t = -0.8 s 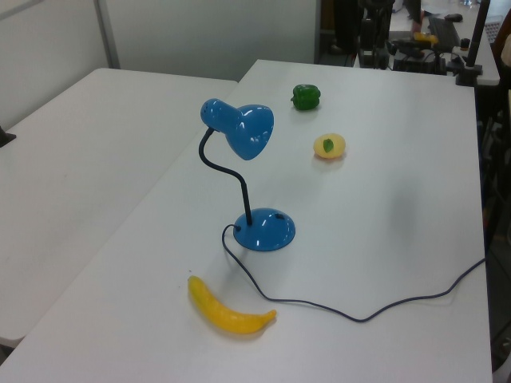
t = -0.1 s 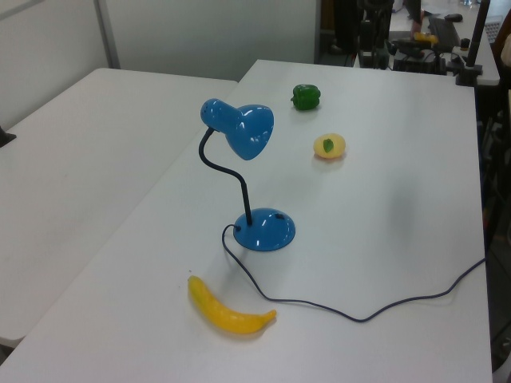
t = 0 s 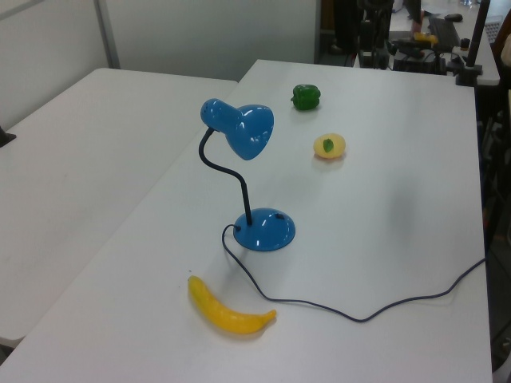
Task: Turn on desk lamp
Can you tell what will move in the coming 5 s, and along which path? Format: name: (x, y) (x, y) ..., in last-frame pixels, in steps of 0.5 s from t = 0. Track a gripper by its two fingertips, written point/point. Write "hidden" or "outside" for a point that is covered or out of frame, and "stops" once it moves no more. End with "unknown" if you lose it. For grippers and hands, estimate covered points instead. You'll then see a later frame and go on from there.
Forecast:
gripper: (379, 49)/(369, 66) (379, 49)/(369, 66) (375, 60)/(372, 65) (370, 66)/(370, 66) (344, 110)/(344, 110) (325, 156)/(325, 156) (305, 191)/(305, 191) (283, 206)/(283, 206) (277, 212)/(277, 212) (277, 216)/(277, 216) (277, 216)/(277, 217)

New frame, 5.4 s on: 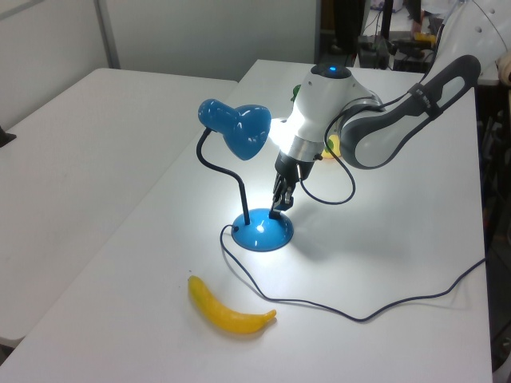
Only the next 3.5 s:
gripper: (272, 217)/(272, 218) (274, 217)/(274, 217) (305, 193)/(305, 193) (342, 129)/(341, 129) (363, 83)/(363, 83) (367, 63)/(363, 68) (372, 52)/(359, 67) (370, 55)/(357, 70)

